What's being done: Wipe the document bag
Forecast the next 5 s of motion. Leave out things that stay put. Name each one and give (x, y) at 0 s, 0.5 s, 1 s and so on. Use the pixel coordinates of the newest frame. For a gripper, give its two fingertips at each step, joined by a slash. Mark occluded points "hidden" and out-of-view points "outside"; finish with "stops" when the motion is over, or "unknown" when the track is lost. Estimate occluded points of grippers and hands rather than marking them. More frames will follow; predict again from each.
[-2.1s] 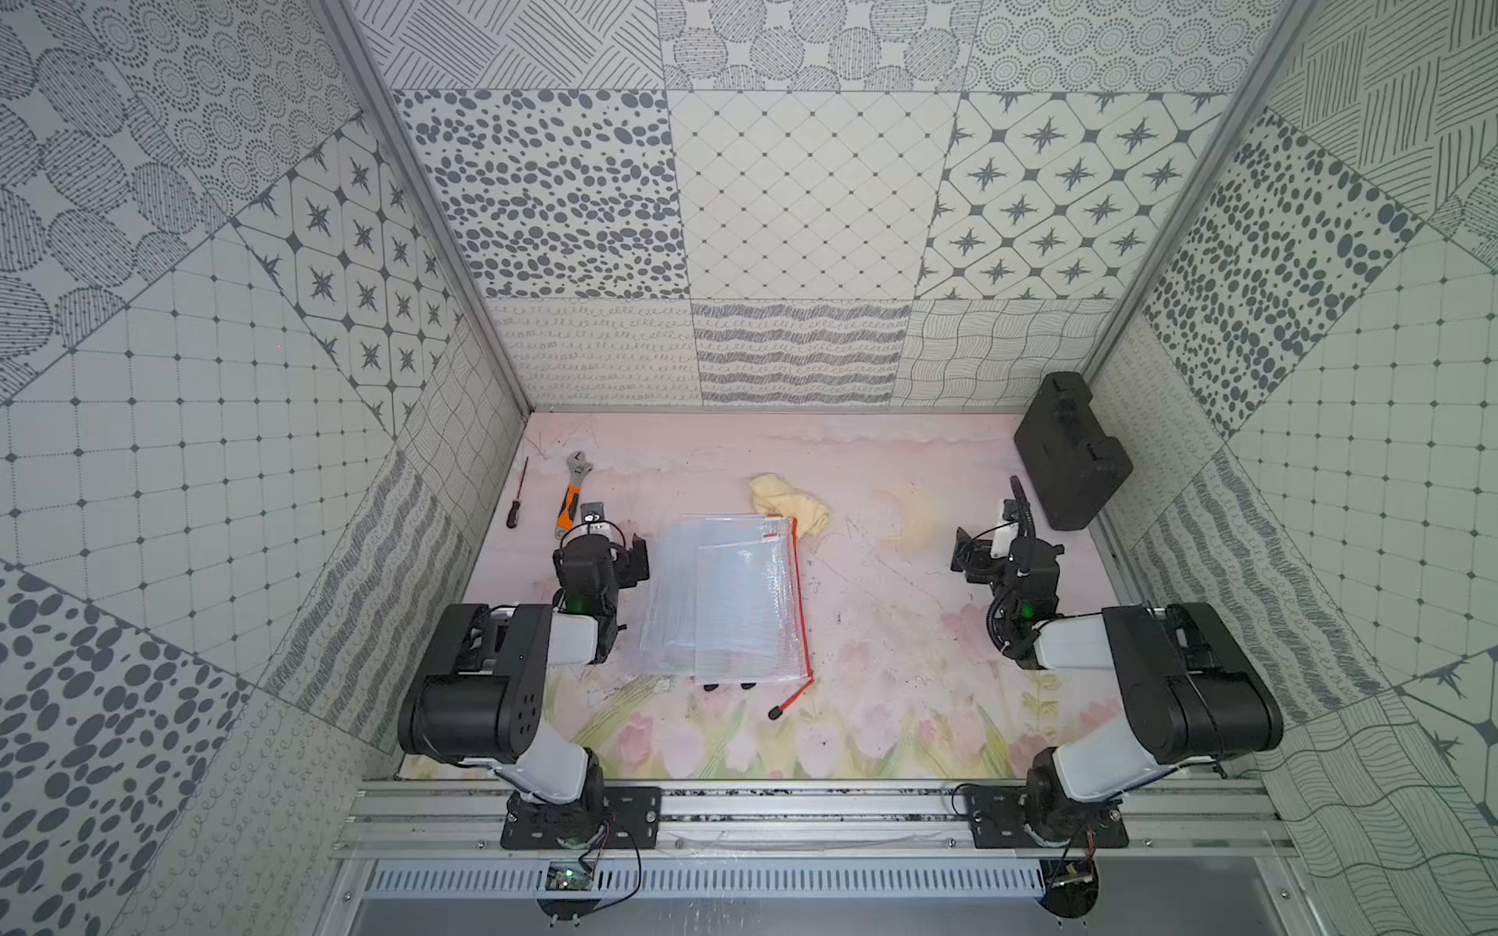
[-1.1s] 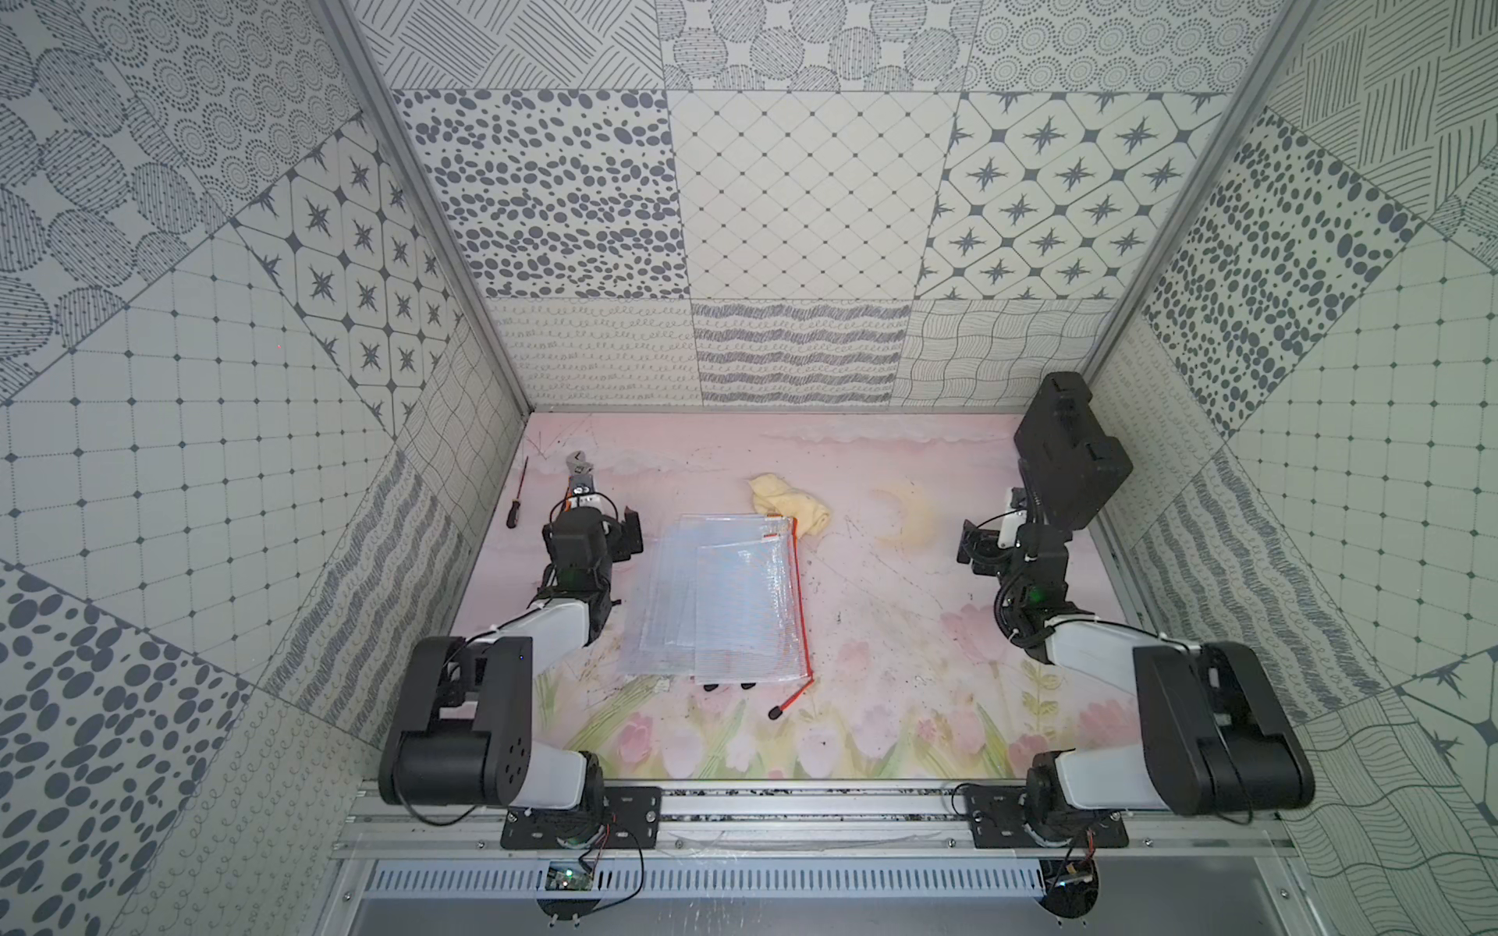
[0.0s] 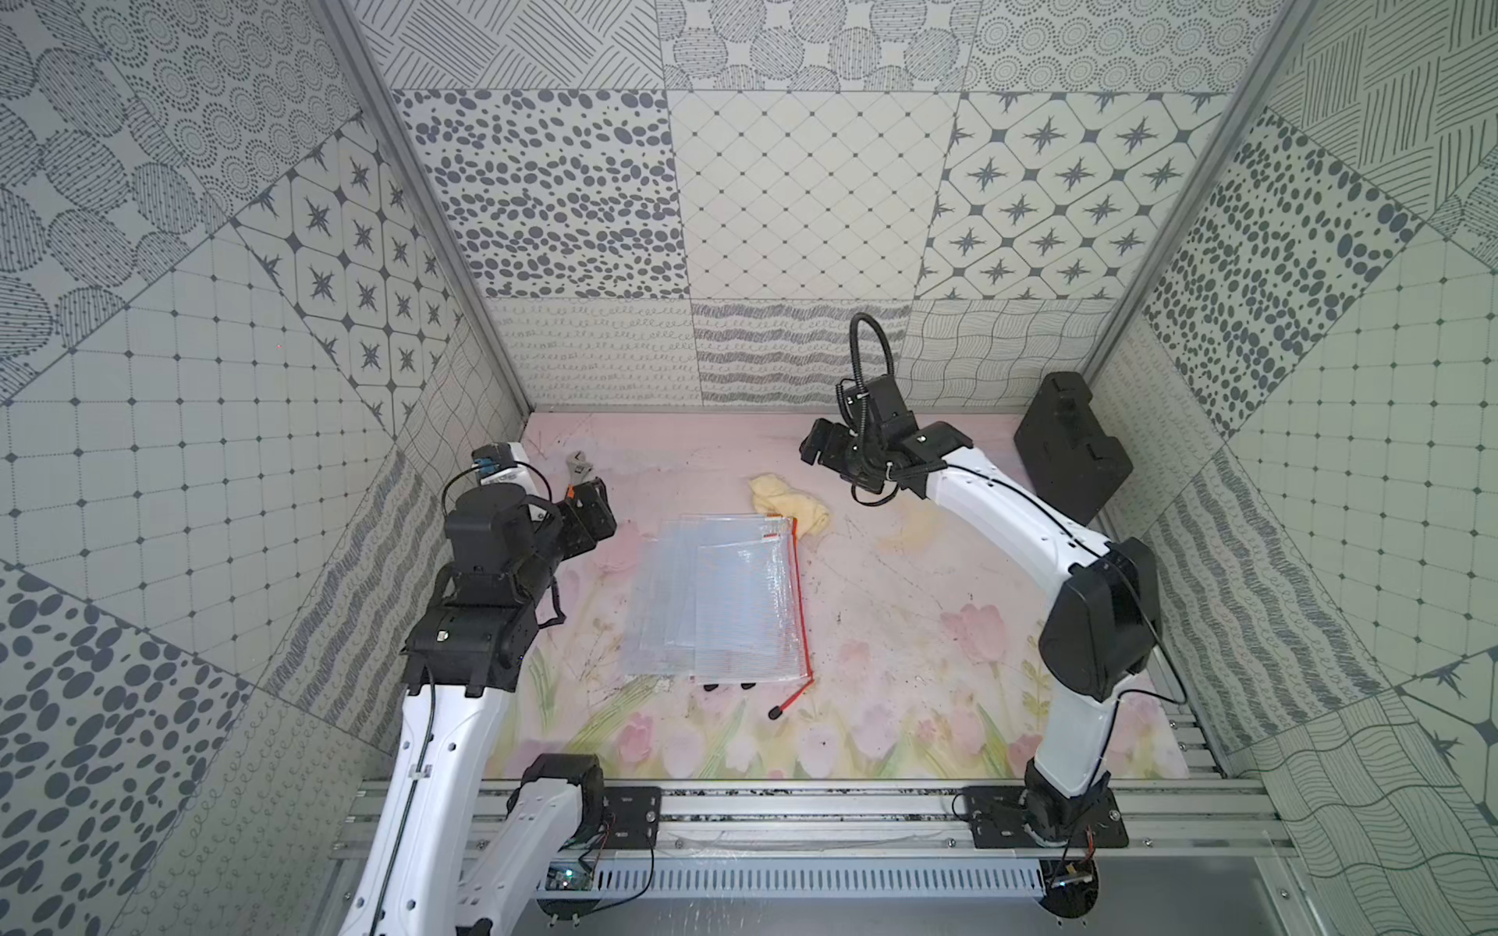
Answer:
yellow cloth: (789, 503) (789, 503) (789, 503) (789, 505) (822, 495) (906, 464) (990, 433) (983, 480) (974, 520) (983, 542) (982, 553)
clear document bag with red zipper: (728, 599) (728, 599) (728, 599) (728, 599) (733, 601) (746, 604) (758, 608) stops
robot's left gripper: (537, 507)/(598, 483) (549, 527)/(610, 506) (568, 535)/(628, 518) (580, 538)/(637, 522) (585, 536)/(641, 520) (592, 537)/(645, 520) (612, 522)/(664, 506) (653, 509)/(707, 501) (727, 558)/(778, 569) (802, 601)/(841, 616) (806, 614)/(834, 625)
robot's right gripper: (803, 446)/(848, 467) (750, 436)/(794, 456) (771, 476)/(815, 495) (771, 492)/(812, 510) (784, 509)/(811, 519) (844, 490)/(849, 491) (992, 437)/(996, 438) (983, 484)/(986, 483) (973, 529)/(977, 529) (989, 546)/(993, 546) (985, 559)/(989, 560)

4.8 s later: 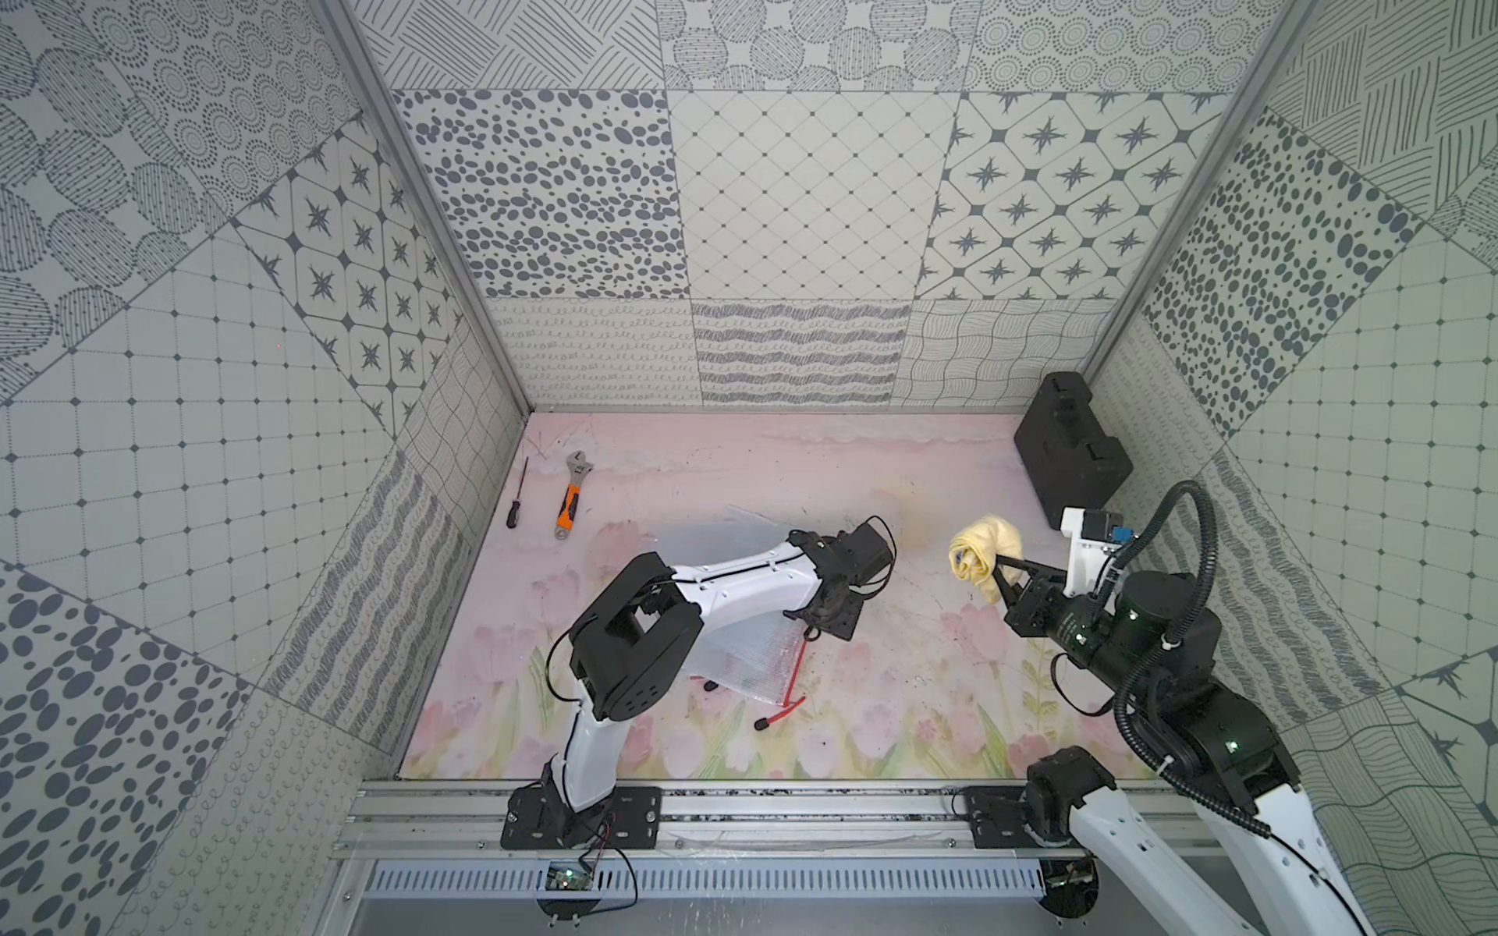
yellow cloth: (985, 552) (979, 555) (983, 556) (985, 558) (982, 560) (995, 559) (1004, 557) (960, 577) (915, 612) (915, 643) (915, 641)
clear document bag with red zipper: (758, 608) (758, 608) (758, 608) (758, 608) (758, 608) (802, 596) (874, 576) (902, 599) (901, 629) stops
robot's left gripper: (808, 609)/(843, 623) (812, 621)/(814, 621) (832, 586)/(832, 586) (803, 598)/(831, 609) (796, 627)/(813, 634) (825, 597)/(825, 597) (944, 546)/(944, 546) (867, 578)/(867, 577) (822, 611)/(837, 605) (843, 630)/(858, 626) (853, 634)/(868, 631)
robot's right gripper: (988, 557)/(992, 557) (982, 560)/(986, 560) (982, 560)/(986, 561) (988, 564)/(992, 564) (984, 566)/(988, 566) (987, 566)/(990, 566) (1037, 560)/(1041, 560) (963, 583)/(967, 583) (920, 626)/(924, 627) (928, 646)/(932, 647) (928, 646)/(932, 647)

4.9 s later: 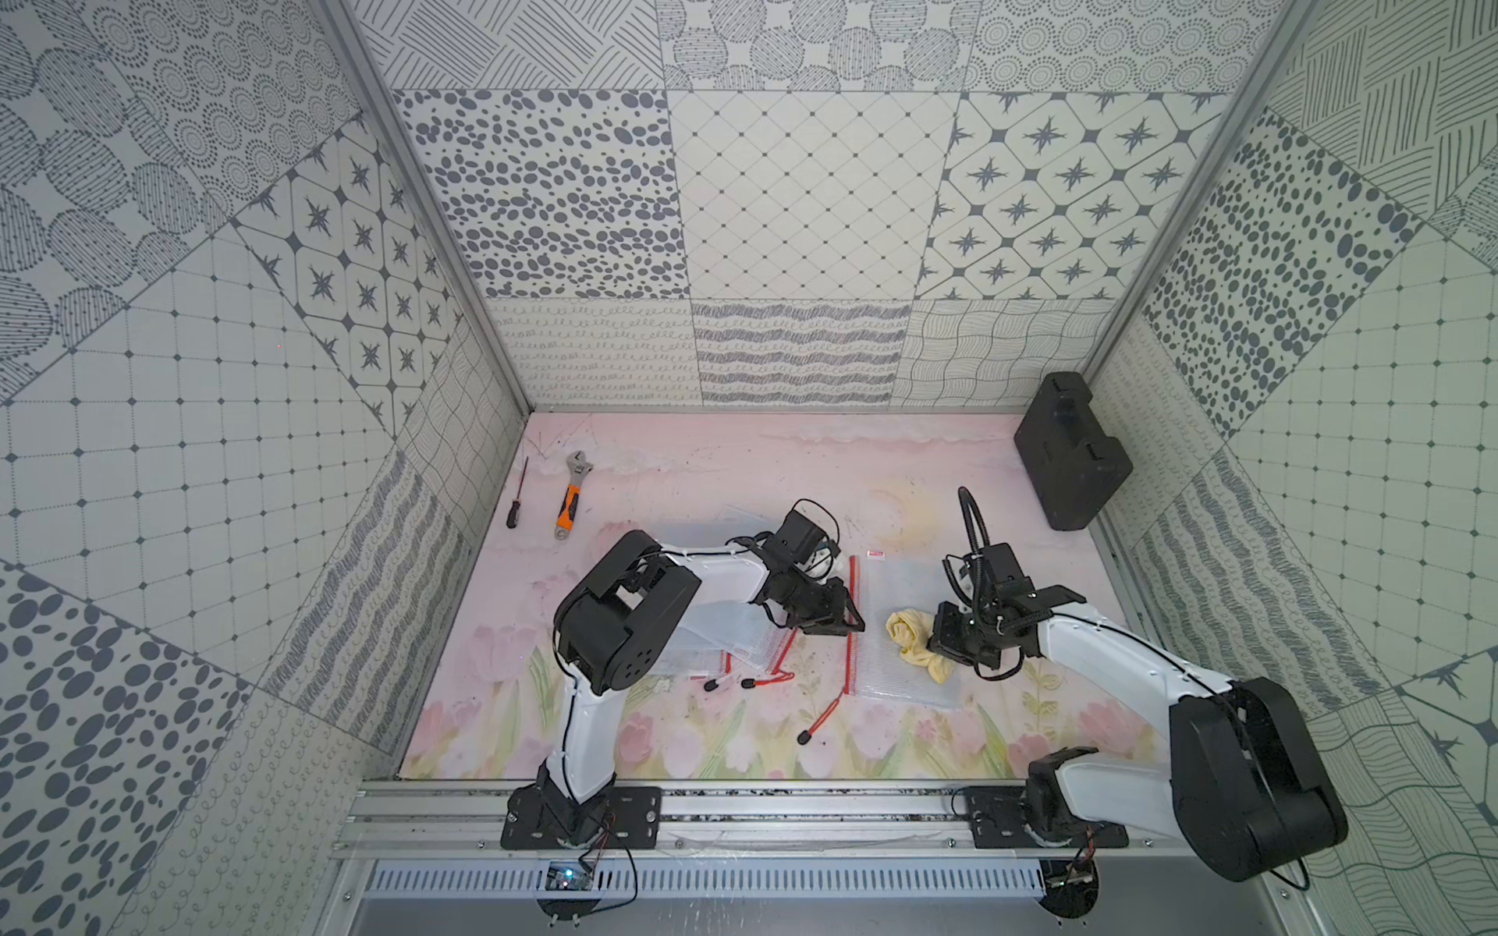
yellow cloth: (915, 641) (915, 641) (878, 627) (897, 594) (885, 581) (873, 585) (902, 607) (857, 578) (922, 576) (852, 594) (927, 590)
clear document bag with red zipper: (901, 629) (906, 629) (896, 629) (895, 626) (890, 621) (884, 618) (882, 629) (880, 627) (878, 643) stops
robot's left gripper: (848, 633)/(863, 630) (861, 634)/(863, 634) (852, 635)/(852, 635) (848, 639)/(848, 639) (844, 643)/(845, 643) (840, 639)/(840, 639) stops
robot's right gripper: (929, 645)/(933, 647) (927, 647)/(931, 648) (891, 631)/(895, 633) (891, 593)/(895, 595) (860, 579)/(864, 580) (890, 583)/(894, 585) (908, 608)/(913, 610) (848, 568)/(851, 570) (929, 584)/(933, 586) (845, 587)/(849, 589) (931, 595)/(935, 597)

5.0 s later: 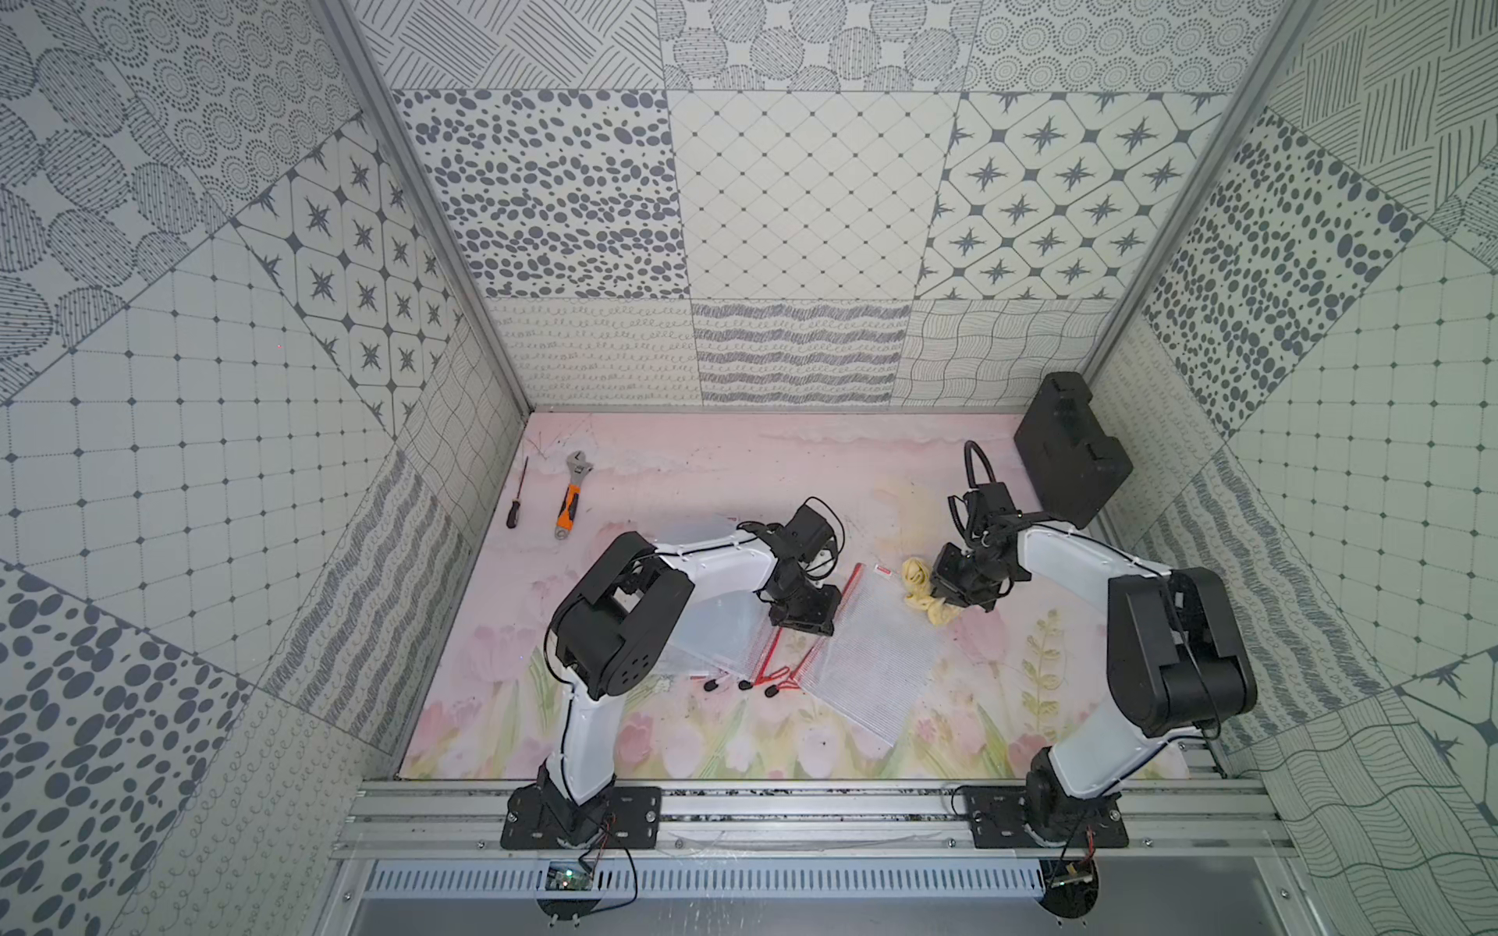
yellow cloth: (927, 590) (845, 608) (863, 599) (896, 597) (860, 608) (856, 616) (875, 621) (845, 627) (858, 632) (870, 635) (839, 631)
clear document bag with red zipper: (875, 651) (868, 634) (863, 628) (861, 627) (860, 626) (860, 623) (867, 618) (867, 610) (861, 597) (856, 587) (854, 585)
robot's left gripper: (831, 633)/(831, 633) (822, 628)/(822, 628) (814, 624)/(814, 624) (816, 621)/(816, 621) (816, 620)/(816, 620) (816, 620)/(816, 620) (820, 614)/(821, 614) (822, 608)/(822, 608) (817, 605)/(817, 605) stops
robot's right gripper: (931, 595)/(935, 597) (842, 603)/(846, 605) (917, 595)/(921, 597) (874, 605)/(877, 607) (849, 611)/(853, 613) (917, 617)/(921, 619) (834, 631)/(838, 632) (894, 624)/(898, 626) (864, 638)/(868, 640) (834, 638)/(838, 639) (906, 637)/(910, 640)

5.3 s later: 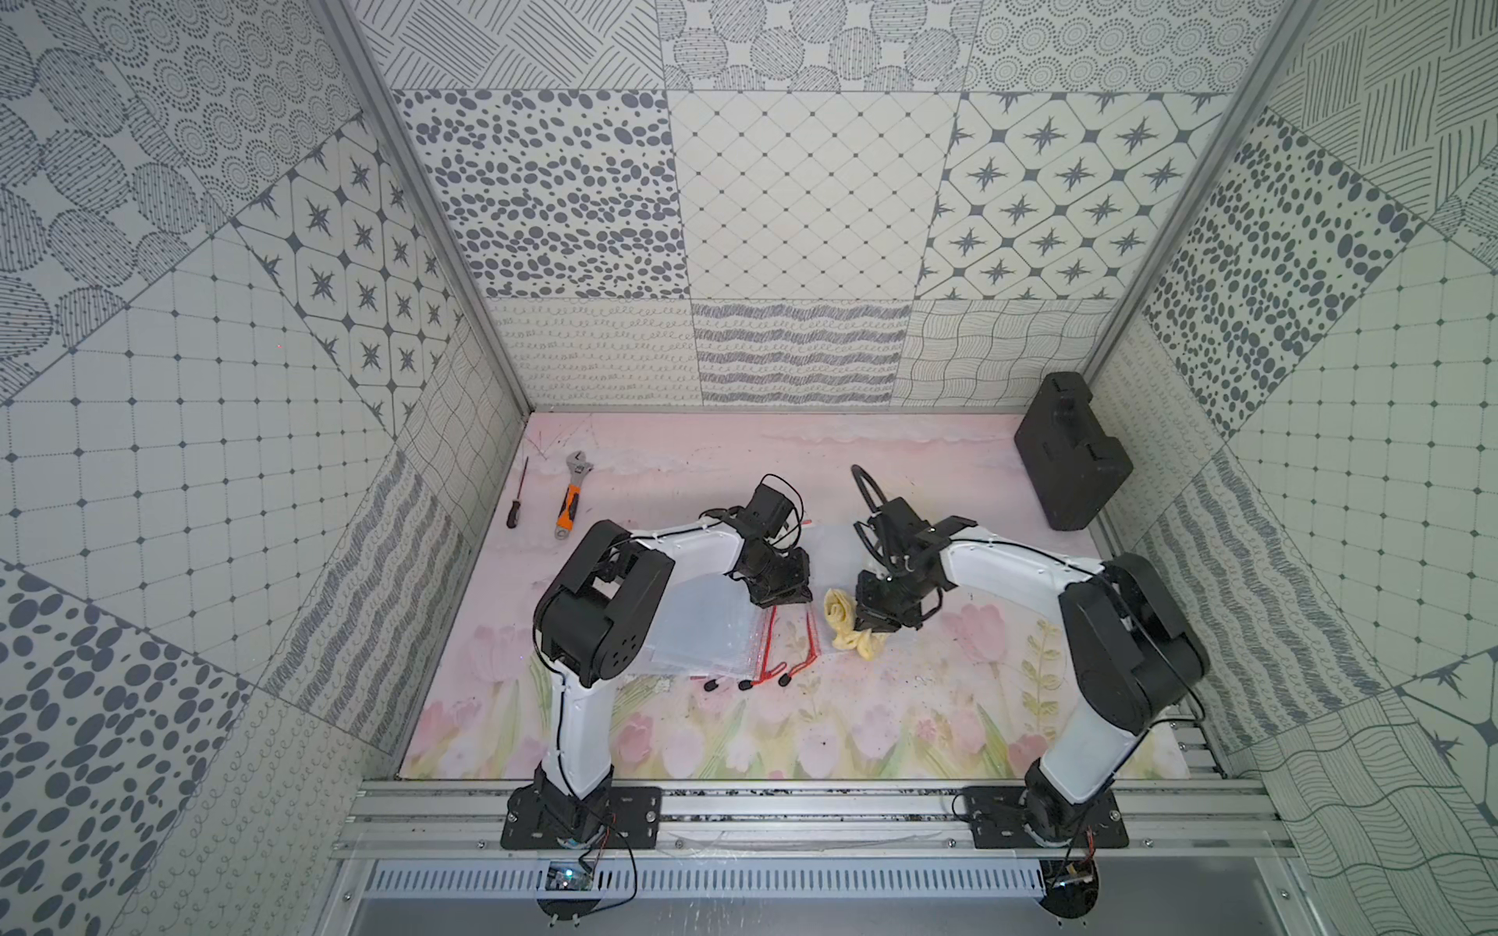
yellow cloth: (847, 622) (832, 615) (871, 599) (916, 593) (941, 602) (953, 617) (928, 614) (881, 607) (864, 608) stops
clear document bag with red zipper: (857, 583) (845, 589) (850, 587) (818, 573) (718, 528) (770, 561) (819, 586) (824, 587) (824, 587) (825, 587) (850, 604)
robot's left gripper: (810, 599)/(810, 599) (806, 602)/(806, 602) (804, 604)/(805, 604) (800, 574)/(800, 574) (690, 517)/(690, 517) (790, 549)/(791, 549) (833, 588)/(885, 602) (713, 576)/(750, 555) (728, 589)/(748, 571) (759, 574)/(765, 569) (821, 593)/(821, 593)
robot's right gripper: (858, 629)/(862, 630) (890, 617)/(893, 620) (816, 608)/(820, 609) (958, 603)/(962, 606) (952, 611)/(956, 613) (960, 619)/(963, 622) (954, 630)/(958, 632) (877, 616)/(882, 617) (871, 613)/(875, 614) (871, 615)/(875, 616) (857, 603)/(862, 604)

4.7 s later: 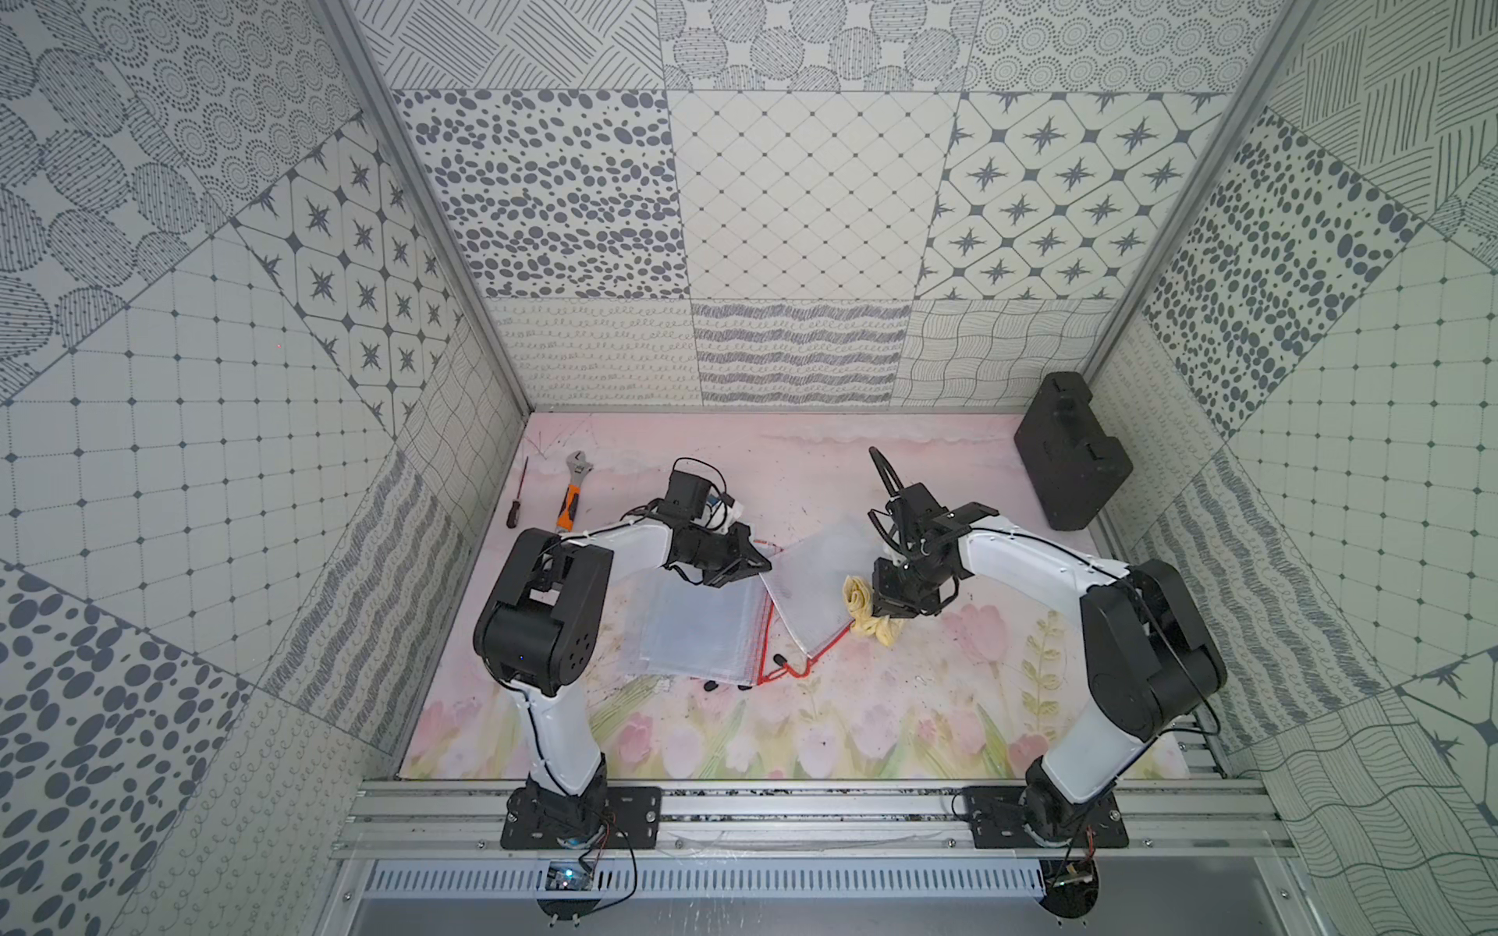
yellow cloth: (864, 611) (866, 601) (871, 590) (893, 576) (881, 584) (878, 608) (885, 615) (900, 614) (920, 609) (946, 597) (976, 578)
clear document bag with red zipper: (826, 587) (865, 615) (899, 639) (901, 640) (900, 639) (891, 633) (878, 622) (865, 609) (861, 604) (865, 604) (931, 599)
robot's left gripper: (771, 568)/(771, 568) (829, 613)/(829, 613) (825, 620)/(825, 620) (823, 623)/(823, 623) (822, 620)/(822, 620) (816, 611)/(817, 611) (801, 603)/(802, 603) (798, 603)/(798, 603) (795, 603)/(795, 602) (795, 602)/(796, 602) (877, 606)/(877, 606)
robot's right gripper: (873, 614)/(877, 615) (836, 617)/(840, 619) (890, 588)/(894, 590) (844, 607)/(848, 607) (928, 574)/(932, 576) (868, 612)/(872, 613) (846, 640)/(851, 641) (914, 616)/(918, 618) (812, 665)/(817, 665) (954, 611)/(957, 614) (1001, 543)/(1005, 546)

